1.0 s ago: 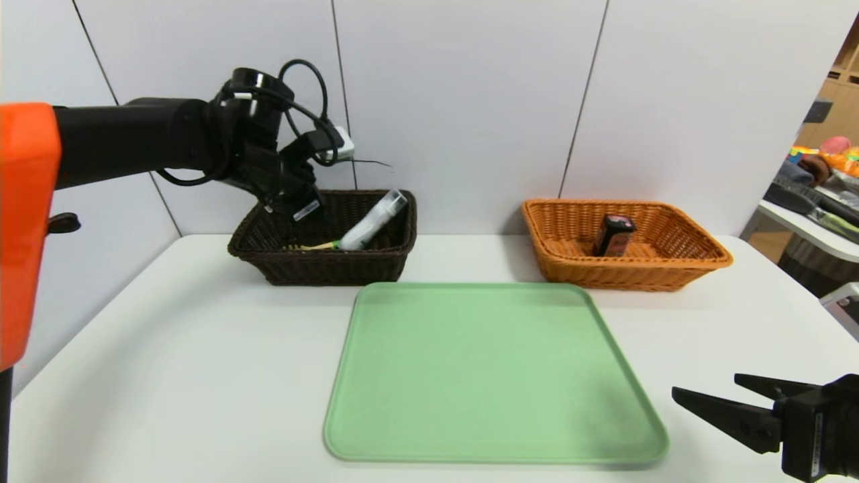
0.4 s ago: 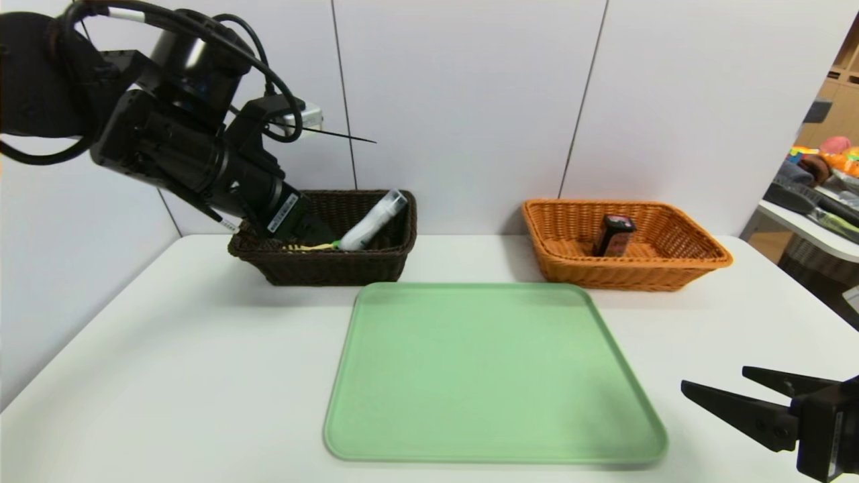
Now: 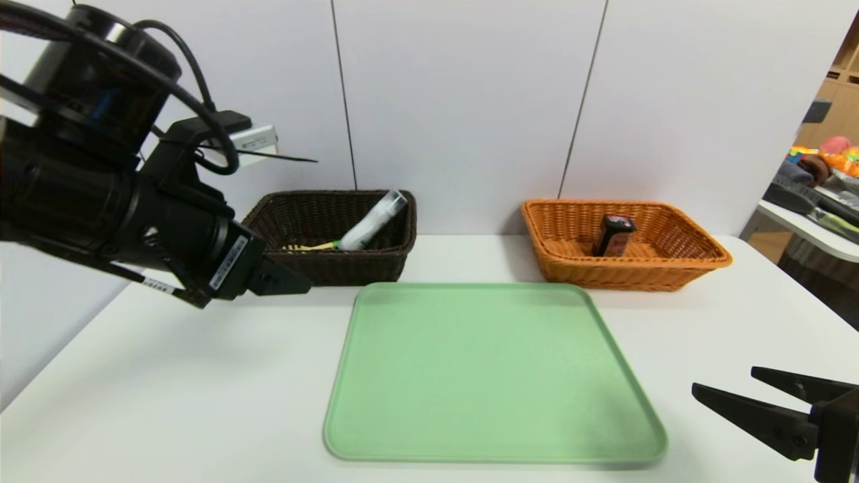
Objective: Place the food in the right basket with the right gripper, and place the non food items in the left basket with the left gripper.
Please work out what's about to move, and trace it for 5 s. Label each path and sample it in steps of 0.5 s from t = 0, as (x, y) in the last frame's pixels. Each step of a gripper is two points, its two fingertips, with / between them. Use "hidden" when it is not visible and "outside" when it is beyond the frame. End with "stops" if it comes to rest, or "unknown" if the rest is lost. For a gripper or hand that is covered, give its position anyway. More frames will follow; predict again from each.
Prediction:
robot's left gripper: (250, 244)/(307, 280) (130, 300)/(204, 345) outside/(80, 413) outside outside outside outside outside outside stops
robot's right gripper: (698, 400)/(753, 381) (718, 396)/(773, 375) (806, 440)/outside outside outside outside outside outside outside outside outside

